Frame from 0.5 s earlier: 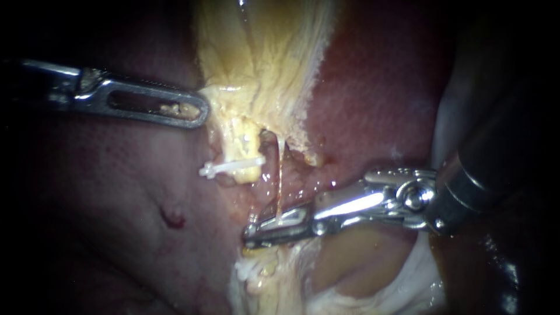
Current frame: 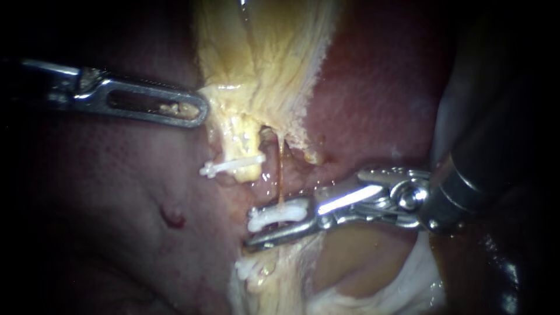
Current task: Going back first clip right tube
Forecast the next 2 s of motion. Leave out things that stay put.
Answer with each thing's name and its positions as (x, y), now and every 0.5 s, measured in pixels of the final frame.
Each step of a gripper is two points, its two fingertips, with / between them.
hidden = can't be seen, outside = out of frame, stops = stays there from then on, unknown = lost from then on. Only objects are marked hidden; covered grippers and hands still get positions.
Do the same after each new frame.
white surgical clip: (277, 215) (281, 213) (285, 212) (290, 212) (295, 212)
yellow gallbladder with clipped duct: (261, 70) (261, 70) (263, 71) (269, 74) (274, 76)
left gripper: (207, 110)/(206, 106) (207, 111)/(206, 106) (216, 114)/(214, 110) (238, 122)/(236, 118) (260, 130)/(258, 125)
right gripper: (251, 212)/(247, 247) (275, 189)/(274, 232) (298, 171)/(299, 220) (319, 162)/(321, 213) (340, 153)/(343, 206)

